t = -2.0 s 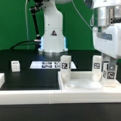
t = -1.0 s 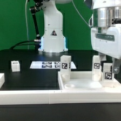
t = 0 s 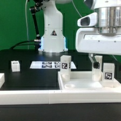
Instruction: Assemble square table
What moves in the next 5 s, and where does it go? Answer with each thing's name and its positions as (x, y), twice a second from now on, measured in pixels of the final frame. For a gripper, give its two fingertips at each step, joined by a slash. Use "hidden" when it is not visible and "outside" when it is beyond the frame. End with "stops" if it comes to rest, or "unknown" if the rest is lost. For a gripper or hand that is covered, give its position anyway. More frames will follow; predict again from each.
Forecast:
white tagged table leg: (108, 75) (107, 75) (105, 75) (106, 75) (107, 75) (108, 76) (108, 76) stops
gripper: (98, 68)/(120, 71) (96, 69)/(119, 70) (99, 69)/(113, 70) (101, 69)/(111, 70) (103, 69)/(110, 71) (105, 69)/(108, 71) (106, 68)/(106, 71) (103, 67)/(110, 72) (101, 68)/(117, 72) (98, 69)/(119, 72) (96, 70)/(120, 71)

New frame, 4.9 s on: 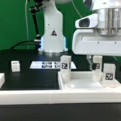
white square tabletop: (88, 82) (87, 82) (87, 82) (88, 82) (88, 82) (86, 81) (85, 81) (85, 81) (85, 81) (85, 81) (83, 81)
white tagged table leg: (109, 76) (107, 76) (106, 75) (107, 75) (109, 75) (106, 75) (105, 75) (104, 75) (104, 75) (104, 75) (101, 76)
gripper: (97, 70)/(120, 71) (101, 70)/(114, 71) (102, 70)/(112, 71) (104, 69)/(112, 71) (107, 69)/(110, 71) (106, 69)/(106, 72) (104, 68)/(106, 73) (100, 68)/(113, 73) (95, 68)/(115, 72) (93, 68)/(117, 71) (95, 69)/(113, 71)

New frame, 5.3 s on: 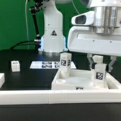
white square tabletop: (81, 81) (75, 79) (76, 81) stops
white tagged table leg: (100, 76) (92, 75) (93, 75) stops
white tagged table leg: (65, 65) (66, 62) (65, 65) stops
gripper: (97, 69)/(107, 70) (89, 68)/(98, 70) (88, 63)/(101, 65) (75, 57)/(98, 59) (72, 57)/(95, 58) (67, 54)/(89, 54) (58, 56)/(76, 55) (53, 56)/(70, 55) (38, 56)/(55, 55) (38, 56)/(54, 55) (26, 57)/(42, 56)

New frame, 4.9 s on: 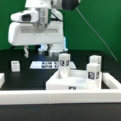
gripper: (29, 57)/(44, 56) (24, 58)/(39, 56) (15, 58)/(31, 56) (11, 58)/(27, 56) (6, 62)/(22, 61) (6, 64)/(22, 62) (7, 70)/(23, 67) (10, 71)/(26, 68) (7, 69)/(22, 66) (7, 70)/(23, 68) (7, 69)/(22, 68)

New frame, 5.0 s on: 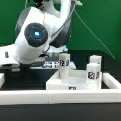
white tagged table leg: (93, 75) (93, 75) (93, 75) (93, 75) (93, 75) (93, 75) (96, 76) stops
white tagged table leg: (16, 66) (16, 66) (19, 64) (22, 62) (25, 60) (27, 60) (26, 60) (22, 63) (26, 56) (34, 54) (41, 54)
gripper: (7, 69)/(22, 68) (7, 69)/(19, 68) (10, 69)/(18, 68) (16, 66)/(23, 65) (20, 62)/(27, 61) (20, 63)/(27, 62) (22, 61)/(29, 61) (19, 63)/(27, 63) (22, 53)/(30, 54) (26, 52)/(34, 53) (40, 49)/(49, 50)

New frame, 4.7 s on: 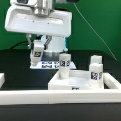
white tagged table leg: (37, 54) (44, 54) (52, 55) (53, 56) (55, 57) (57, 58) (59, 59) (54, 58) (47, 58) (48, 59) (48, 60)
gripper: (33, 49)/(42, 50) (40, 50)/(49, 50) (47, 50)/(56, 50) (46, 49)/(56, 49) (50, 50)/(60, 51) (51, 52)/(61, 52) (53, 53)/(64, 53) (50, 52)/(61, 52) (43, 52)/(53, 54) (43, 51)/(53, 52) (42, 52)/(52, 52)

